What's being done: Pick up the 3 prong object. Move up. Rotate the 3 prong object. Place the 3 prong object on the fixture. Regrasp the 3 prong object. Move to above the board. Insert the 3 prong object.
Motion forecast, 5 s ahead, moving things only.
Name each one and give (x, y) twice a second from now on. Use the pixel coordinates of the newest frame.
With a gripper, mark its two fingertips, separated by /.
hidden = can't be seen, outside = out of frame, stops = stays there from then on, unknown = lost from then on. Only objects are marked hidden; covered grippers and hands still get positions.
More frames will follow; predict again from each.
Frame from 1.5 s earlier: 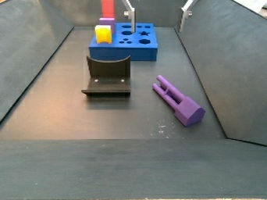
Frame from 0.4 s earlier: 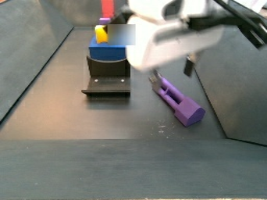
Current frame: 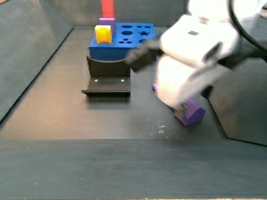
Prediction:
purple three-prong object: (181, 102) (183, 101) (186, 101) (189, 100) (191, 94) (184, 76) (169, 59) (166, 53) (172, 52) (178, 53) (184, 55)
gripper: (181, 115)/(203, 98) (187, 119)/(211, 105) (195, 116)/(206, 109) (199, 118)/(210, 111) (202, 113)/(212, 106) (202, 99)/(213, 92) (170, 65)/(181, 61) (167, 64)/(181, 62) (166, 63)/(182, 63) (166, 61)/(182, 65) (167, 60)/(181, 66)

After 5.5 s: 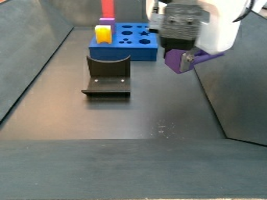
purple three-prong object: (190, 58) (199, 60) (205, 65) (206, 70) (201, 76) (195, 78) (187, 80) (182, 89) (177, 104) (176, 105) (175, 106)
gripper: (169, 59)/(180, 67) (172, 59)/(177, 67) (174, 59)/(174, 67) (177, 59)/(172, 67) (179, 60)/(169, 66) (181, 61)/(167, 64) (182, 63)/(166, 63) (181, 73)/(166, 73) (177, 89)/(163, 89) (175, 93)/(161, 94) (175, 93)/(161, 94)

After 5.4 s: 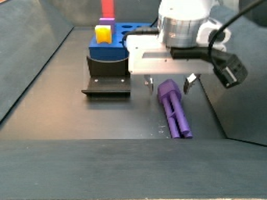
gripper: (183, 91)/(153, 92) (188, 75)/(155, 76) (194, 57)/(158, 58) (190, 56)/(160, 64) (185, 53)/(165, 67) (180, 52)/(171, 69) (174, 51)/(178, 70) (168, 51)/(185, 70) (163, 52)/(190, 68) (160, 54)/(193, 66) (158, 57)/(194, 63)

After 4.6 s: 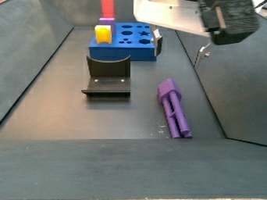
purple three-prong object: (174, 107) (174, 107) (174, 107) (174, 107) (173, 107) (174, 102) (177, 90) (177, 75) (172, 59) (167, 43) (153, 34)
gripper: (159, 55)/(194, 65) (158, 58)/(194, 62) (158, 61)/(194, 62) (156, 78)/(189, 79) (154, 92)/(185, 93) (161, 93)/(175, 93) (163, 81)/(178, 81) (166, 64)/(182, 64) (170, 40)/(188, 41) (162, 31)/(180, 32) (140, 30)/(158, 32)

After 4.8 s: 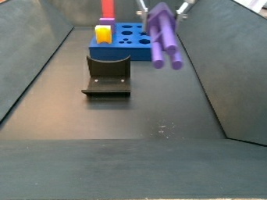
purple three-prong object: (164, 34) (138, 34) (122, 31) (111, 23) (110, 26) (111, 29) (111, 43) (111, 53) (110, 60) stops
gripper: (149, 30)/(166, 32) (130, 30)/(147, 32) (115, 26)/(132, 28) (103, 15)/(118, 16) (102, 13)/(117, 13) (102, 12)/(117, 11) (103, 25)/(118, 25) (104, 43)/(117, 43) (104, 43)/(117, 43) (94, 36)/(124, 36) (89, 8)/(123, 8)

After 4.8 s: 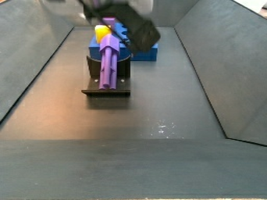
gripper: (91, 21)/(123, 20) outside outside outside outside outside outside outside outside (92, 27)/(124, 24) (94, 47)/(124, 45)

